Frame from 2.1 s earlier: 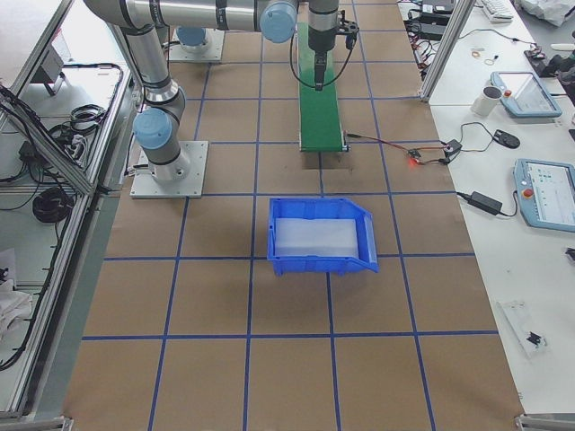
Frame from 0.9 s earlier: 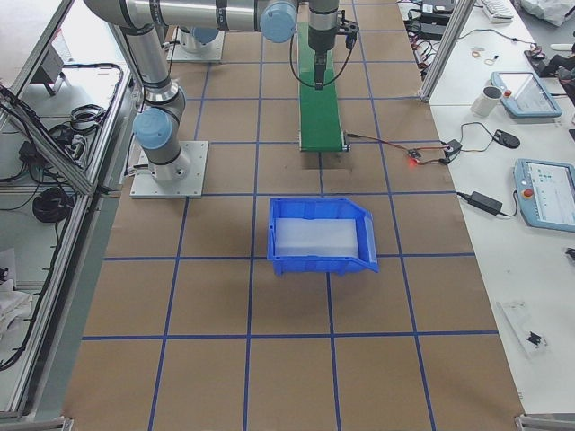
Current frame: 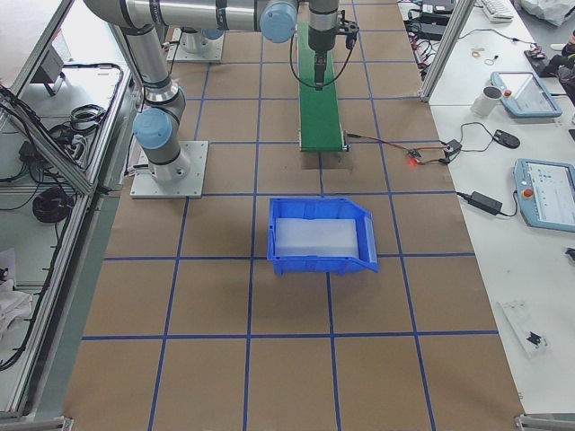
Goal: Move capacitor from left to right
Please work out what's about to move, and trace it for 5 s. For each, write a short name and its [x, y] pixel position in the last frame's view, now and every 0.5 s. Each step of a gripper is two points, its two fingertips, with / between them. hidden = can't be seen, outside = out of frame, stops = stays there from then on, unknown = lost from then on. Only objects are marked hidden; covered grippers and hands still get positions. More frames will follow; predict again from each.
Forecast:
robot's left gripper: outside outside outside outside outside outside/[277, 0] outside/[276, 1] outside/[274, 1] stops

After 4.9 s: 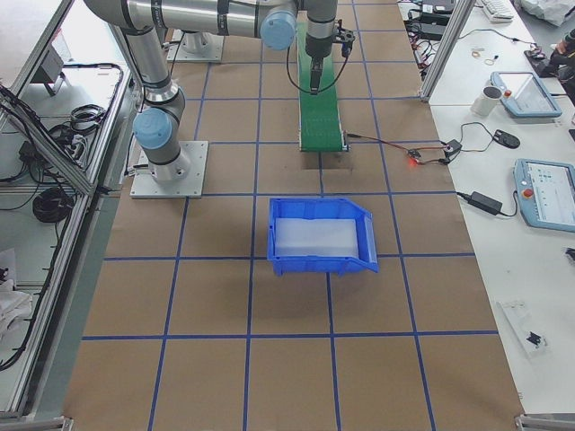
robot's left gripper: outside/[270, 0] outside outside outside [308, 4]/[309, 9] [309, 19]/[310, 24] [307, 30]/[307, 34] [307, 33]/[308, 37] [308, 27]/[309, 37] [318, 7]/[320, 17] outside

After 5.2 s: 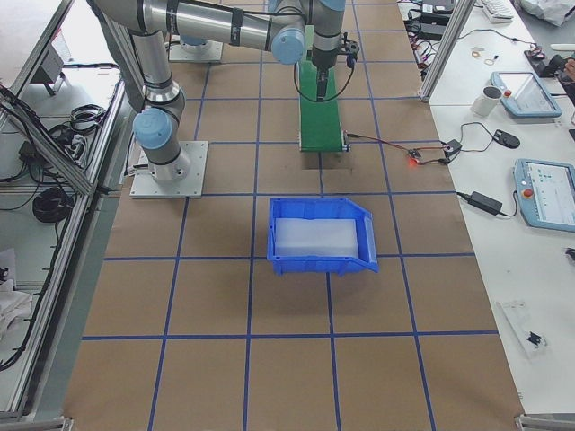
small black capacitor: [314, 55] [314, 61] [314, 66] [314, 71] [315, 77] [315, 83] [315, 89] [316, 95] [316, 101] [317, 107] [317, 110]
robot's left gripper: outside outside outside outside outside/[303, 0] stops
robot's right gripper: [321, 84]/[320, 102] [320, 88]/[320, 106] [321, 88]/[322, 105] [323, 88]/[325, 106] [325, 86]/[326, 103] [322, 89]/[323, 107] [319, 92]/[320, 110] [319, 92]/[319, 110] [317, 95]/[317, 113] [318, 98]/[318, 115] [319, 102]/[320, 118]

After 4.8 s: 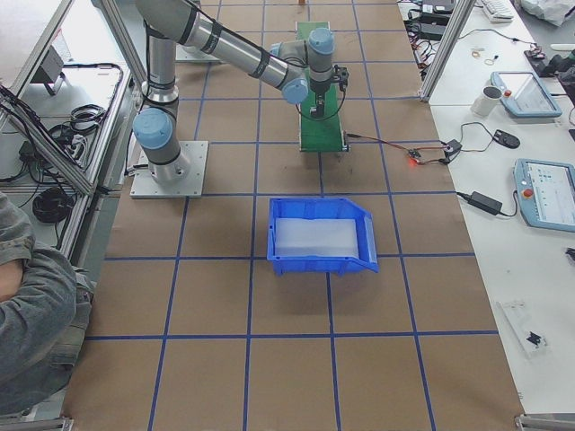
small black capacitor: [317, 110] [317, 108] [318, 106] [319, 116] [322, 160] [325, 202] [328, 225] [323, 232] stops
robot's right gripper: [319, 100]/[319, 116] [318, 109]/[318, 117] [314, 105]/[313, 112] [324, 112]/[324, 118] [329, 154]/[330, 160] [326, 204]/[327, 213] [327, 225]/[328, 234] [320, 235]/[320, 244] [332, 223]/[332, 239] [331, 188]/[332, 215] [330, 120]/[330, 143]

